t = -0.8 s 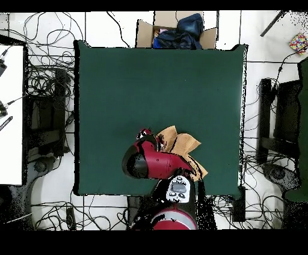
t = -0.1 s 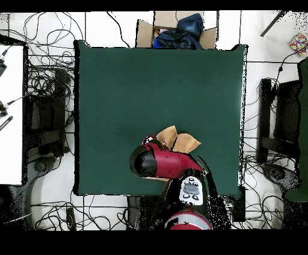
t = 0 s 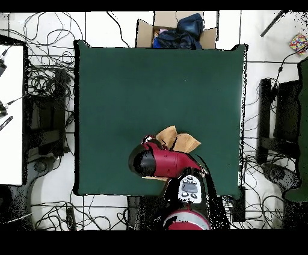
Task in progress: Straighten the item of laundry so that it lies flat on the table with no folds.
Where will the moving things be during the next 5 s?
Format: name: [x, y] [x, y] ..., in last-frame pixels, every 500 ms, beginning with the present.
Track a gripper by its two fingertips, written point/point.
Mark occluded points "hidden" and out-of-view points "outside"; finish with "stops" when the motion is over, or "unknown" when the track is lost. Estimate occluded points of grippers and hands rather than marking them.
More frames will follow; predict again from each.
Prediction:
gripper: [156, 139]/[163, 144] [147, 133]/[154, 137] [142, 127]/[149, 131] [142, 124]/[149, 128] [143, 122]/[150, 125] [152, 117]/[158, 120] [154, 116]/[160, 118] [156, 114]/[162, 116] [160, 117]/[165, 119] stops

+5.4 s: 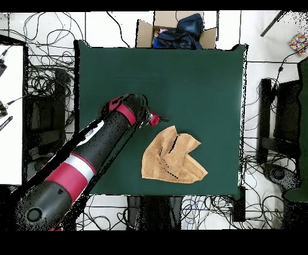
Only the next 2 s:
gripper: [162, 117]/[167, 120] [162, 118]/[167, 120] [164, 126]/[169, 129] [169, 135]/[174, 139] [169, 138]/[174, 142]

